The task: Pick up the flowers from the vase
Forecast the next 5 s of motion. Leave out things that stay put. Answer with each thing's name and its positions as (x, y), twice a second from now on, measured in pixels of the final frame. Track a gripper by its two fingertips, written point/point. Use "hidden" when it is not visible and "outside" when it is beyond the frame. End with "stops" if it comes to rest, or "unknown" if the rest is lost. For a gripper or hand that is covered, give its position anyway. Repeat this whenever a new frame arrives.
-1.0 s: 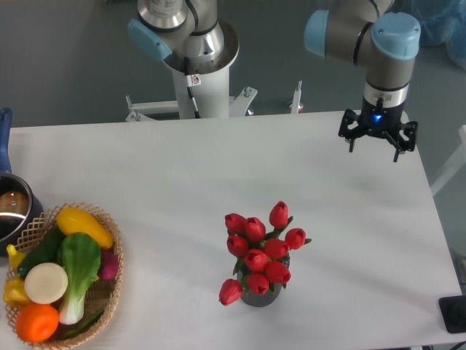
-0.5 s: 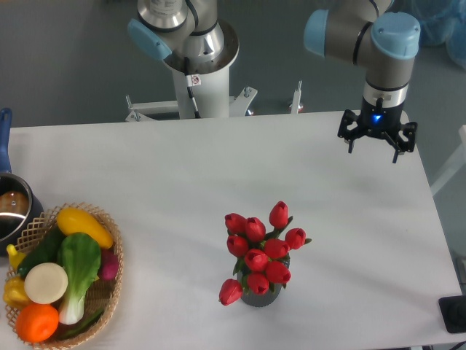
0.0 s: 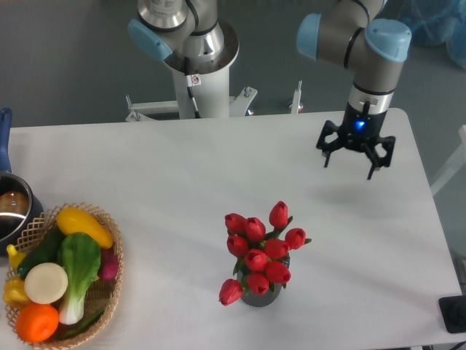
red tulip bouquet: (261, 254) (261, 254) (261, 254) (261, 254) (261, 254) (261, 254) (262, 255) (269, 252) (278, 238) (294, 219) (317, 200)
gripper: (363, 178)/(324, 167) (334, 202)/(293, 183) (308, 217)/(268, 192) (304, 238)/(264, 209) (288, 255)/(250, 223) (284, 261)/(252, 234) (275, 259)/(263, 249) (282, 252)/(270, 242) (285, 237)/(271, 227) (303, 220)/(288, 209) (317, 211)/(300, 198)

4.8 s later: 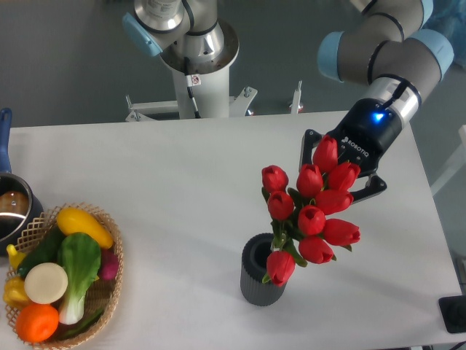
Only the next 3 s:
red tulip bouquet: (310, 209) (329, 184) (368, 155) (409, 174) (409, 182) (397, 187) (384, 192)
gripper: (314, 215)/(298, 202) (330, 196)/(313, 182) (372, 169)/(352, 157) (411, 175)/(400, 171) (398, 184)/(389, 182) (389, 179)/(379, 177) (390, 175)/(381, 172)

